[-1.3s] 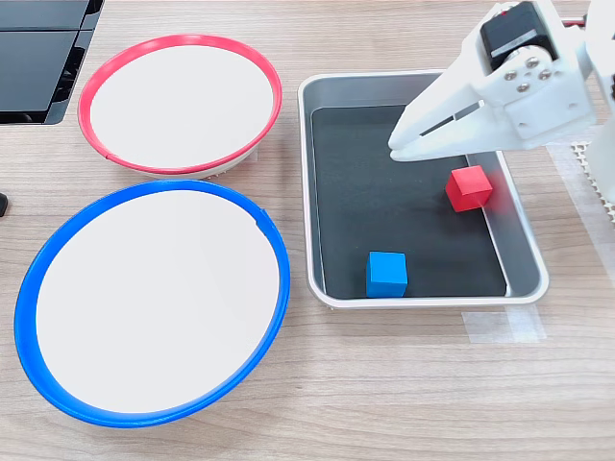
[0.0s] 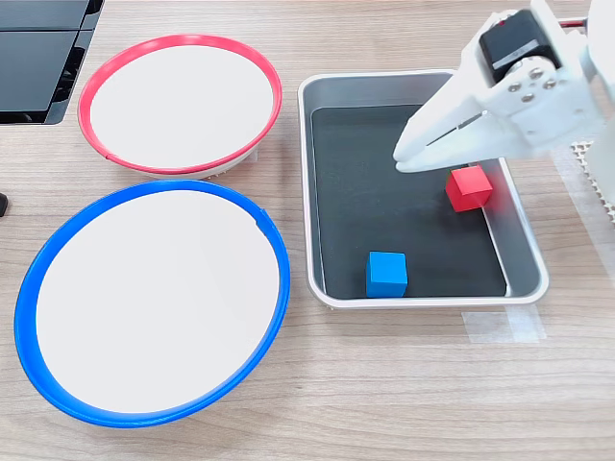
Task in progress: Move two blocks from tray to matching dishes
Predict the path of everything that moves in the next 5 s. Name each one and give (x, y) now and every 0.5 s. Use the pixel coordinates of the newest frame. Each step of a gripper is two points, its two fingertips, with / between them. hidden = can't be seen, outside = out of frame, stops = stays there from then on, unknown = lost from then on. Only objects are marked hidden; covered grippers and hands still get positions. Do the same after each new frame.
blue block: (386, 275) (386, 275) (397, 255) (317, 256) (163, 289) (124, 309) stops
red block: (469, 188) (469, 188) (469, 188) (469, 188) (469, 188) (466, 183) (459, 170) (452, 157) (310, 121) (200, 107) (177, 117)
white robot gripper: (395, 158)/(397, 168) (387, 217)/(445, 221) (377, 236)/(430, 233) (287, 259)/(339, 252) (241, 229)/(278, 223) (375, 159)/(385, 151) (408, 166)/(416, 149) (441, 173)/(447, 147) (299, 135)/(327, 122) (232, 77)/(257, 83) (288, 44)/(289, 58)

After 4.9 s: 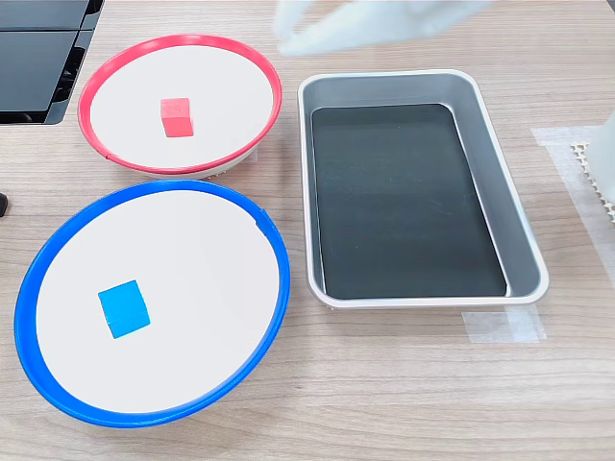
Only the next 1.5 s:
white robot gripper: (281, 37)/(282, 51) (320, 72)/(321, 86) (359, 108)/(360, 120) (390, 136)/(391, 148)

